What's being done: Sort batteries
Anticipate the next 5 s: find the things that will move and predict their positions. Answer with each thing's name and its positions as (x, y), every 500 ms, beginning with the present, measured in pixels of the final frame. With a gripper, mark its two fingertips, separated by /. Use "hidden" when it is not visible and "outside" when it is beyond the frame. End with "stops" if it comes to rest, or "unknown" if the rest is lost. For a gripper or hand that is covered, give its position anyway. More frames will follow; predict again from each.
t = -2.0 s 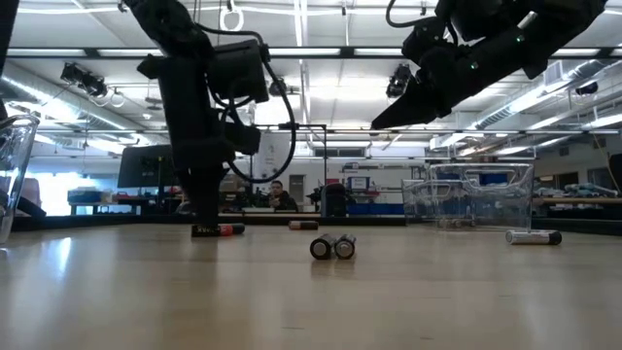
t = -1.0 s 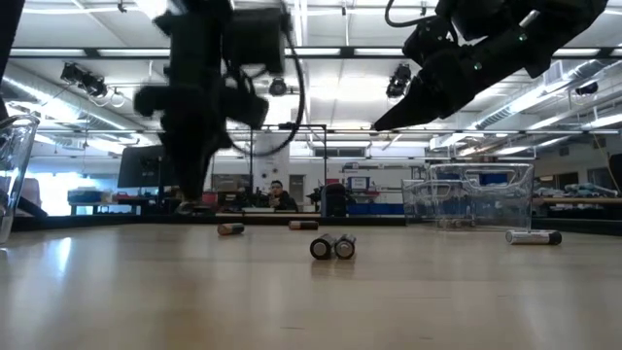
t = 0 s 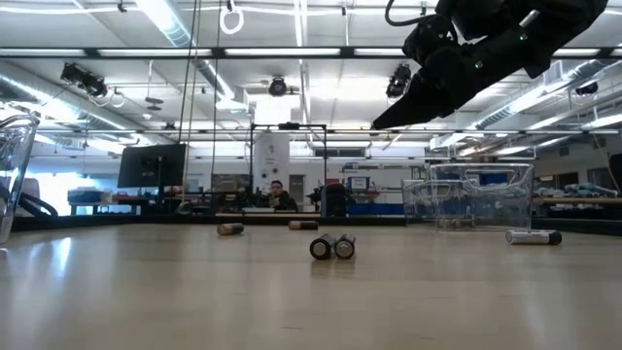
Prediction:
robot's left gripper: outside outside outside outside outside outside (157, 114)/(157, 114) (253, 110)/(253, 110) (278, 108)/(278, 108) (303, 138)/(303, 138) (301, 133)/(301, 133)
robot's right gripper: (375, 126)/(375, 126) (371, 118)/(371, 118) (371, 118)/(371, 118) (371, 118)/(371, 118) (371, 118)/(371, 119) (372, 119)/(372, 119) (372, 120)/(372, 120) (373, 122)/(373, 122) (372, 121)/(372, 121) (369, 118)/(369, 118) (343, 119)/(343, 120)

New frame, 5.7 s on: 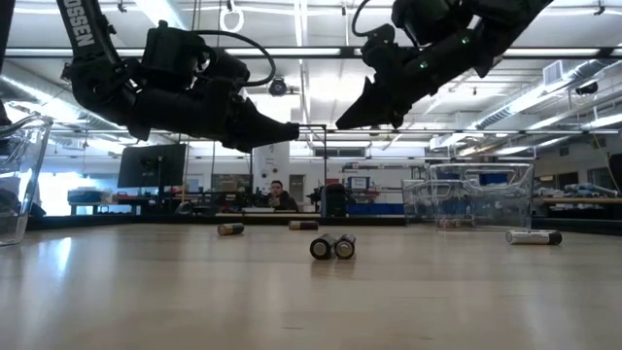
robot's left gripper: (298, 134)/(298, 134) (298, 134)/(298, 134) (298, 134)/(298, 134) (299, 131)/(299, 131) (302, 125)/(302, 125) (308, 127)/(308, 127) (317, 131)/(317, 131) (316, 138)/(316, 138) (322, 144)/(322, 144) (320, 142)/(320, 142) (281, 166)/(281, 166)
robot's right gripper: (338, 126)/(338, 126) (345, 128)/(346, 129) (354, 142)/(355, 143) (353, 124)/(353, 124) (352, 132)/(352, 132) (363, 151)/(363, 151) (373, 150)/(373, 150) (387, 184)/(387, 184) (383, 165)/(383, 165) (378, 169)/(378, 169) (372, 159)/(372, 159)

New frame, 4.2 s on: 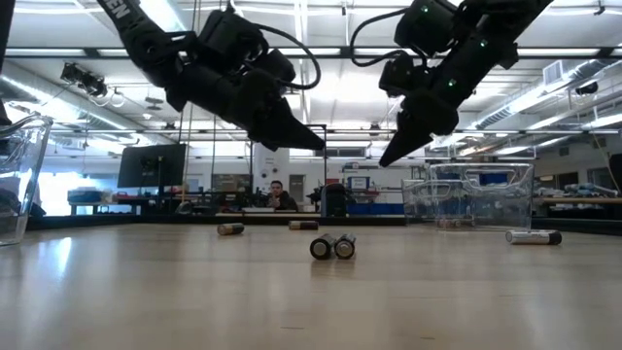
copper and black battery: (303, 226) (303, 226) (303, 226) (303, 226) (303, 226) (303, 226) (304, 226) (306, 226) (308, 226) (317, 194) (334, 81)
robot's left gripper: (323, 146)/(323, 146) (311, 150)/(311, 149) (283, 167)/(283, 166) (293, 193)/(295, 192) (296, 210)/(301, 210) (294, 215)/(300, 216) (292, 224)/(297, 226) (297, 226)/(300, 227) (299, 236)/(300, 237) (309, 199)/(309, 200) (339, 85)/(339, 83)
robot's right gripper: (382, 164)/(382, 164) (371, 162)/(371, 162) (372, 157)/(372, 157) (374, 161)/(374, 161) (375, 162)/(375, 162) (375, 162)/(375, 162) (375, 163)/(375, 163) (375, 163)/(375, 163) (376, 164)/(376, 164) (380, 124)/(380, 124) (380, 57)/(380, 58)

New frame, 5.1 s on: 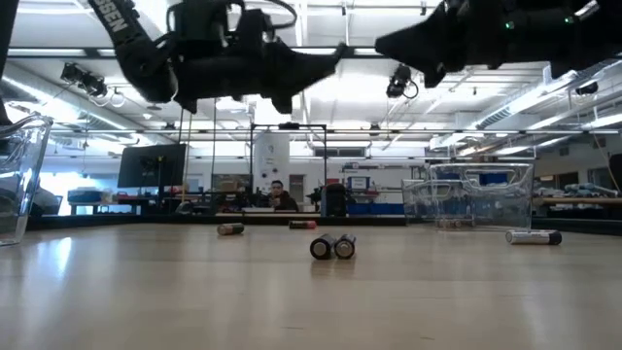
copper and black battery: (338, 55) (330, 16) (327, 9) (327, 18) (330, 38) (355, 71) (410, 126) (441, 165) (456, 192) (469, 216) (475, 223)
robot's left gripper: (334, 67)/(333, 63) (327, 21)/(326, 17) (327, 19)/(326, 15) (328, 22)/(327, 18) (332, 58)/(333, 52) (330, 84)/(333, 80) (330, 91)/(333, 88) stops
robot's right gripper: (375, 46)/(375, 48) outside/(350, 6) outside/(330, 12) outside/(325, 4) (325, 25)/(327, 28) (332, 41)/(335, 42) (413, 118)/(416, 117) (431, 170)/(435, 170) (448, 197)/(452, 197) (464, 212)/(470, 211) (466, 211)/(472, 210)

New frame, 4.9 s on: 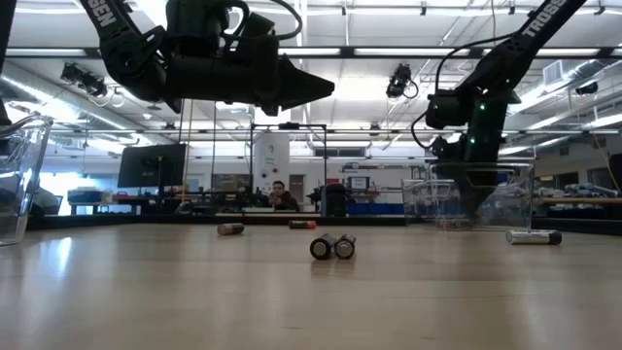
copper and black battery: (471, 223) (489, 223) stops
robot's left gripper: (331, 91)/(334, 87) (331, 97)/(333, 94) (332, 121)/(332, 120) (305, 98)/(305, 97) (295, 96)/(295, 95) stops
robot's right gripper: (466, 212)/(472, 211) (471, 177)/(471, 177) (460, 131)/(460, 131) (438, 104)/(437, 107) (375, 128)/(375, 145) (333, 182)/(348, 187) (340, 209)/(353, 204) (340, 224)/(350, 217) (345, 251)/(352, 239) (342, 262)/(350, 254) (378, 238)/(377, 232)

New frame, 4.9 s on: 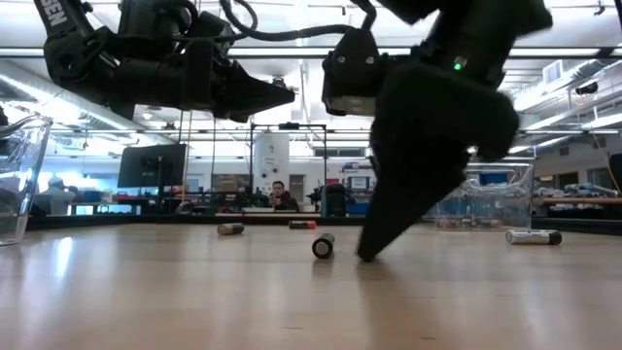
robot's left gripper: (294, 97)/(294, 97) (294, 95)/(294, 95) (294, 95)/(294, 95) (294, 95)/(294, 94) (294, 95)/(294, 95) (294, 95)/(294, 94) (294, 95)/(294, 94) (299, 93)/(299, 93) (305, 109)/(305, 109) (311, 116)/(311, 116) (290, 130)/(290, 130)
robot's right gripper: (366, 253)/(368, 246) (492, 85)/(473, 99) outside outside outside outside outside outside outside (404, 135)/(404, 135) (365, 135)/(365, 136)

